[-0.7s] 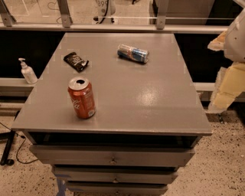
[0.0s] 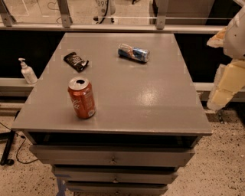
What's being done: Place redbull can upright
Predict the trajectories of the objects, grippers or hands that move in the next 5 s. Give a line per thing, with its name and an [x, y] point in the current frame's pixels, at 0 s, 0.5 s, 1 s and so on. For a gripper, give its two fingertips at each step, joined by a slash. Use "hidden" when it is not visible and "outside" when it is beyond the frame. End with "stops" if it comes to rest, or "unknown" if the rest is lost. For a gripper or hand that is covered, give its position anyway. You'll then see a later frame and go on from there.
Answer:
blue and silver Red Bull can: [134, 53] [133, 54] [133, 54] [133, 54] [133, 54] [133, 54] [133, 54] [133, 54] [133, 54] [134, 54] [136, 46]
robot gripper with yellow fingers: [211, 107]/[208, 43] [188, 86]/[188, 41] [165, 65]/[167, 39] [145, 50]/[149, 37] [130, 47]/[136, 35] [125, 48]/[132, 38] [122, 52]/[130, 41] [121, 57]/[130, 44] [122, 59]/[130, 46] [124, 59]/[131, 47] [127, 50]/[132, 40]

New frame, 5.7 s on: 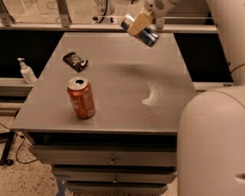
blue and silver Red Bull can: [140, 31] [138, 28] [136, 25] [136, 23] [137, 25] [140, 30] [142, 42] [143, 52] [144, 56] [145, 59] [146, 59]
robot gripper with yellow fingers: [130, 33]/[136, 24] [130, 30]/[136, 19] [130, 26]/[136, 13] [130, 24]/[136, 11] [131, 25]/[139, 13] [134, 30]/[142, 19] [136, 43]/[145, 32] [138, 54]/[146, 42] [138, 58]/[147, 46] [139, 60]/[148, 49] [140, 62]/[150, 51]

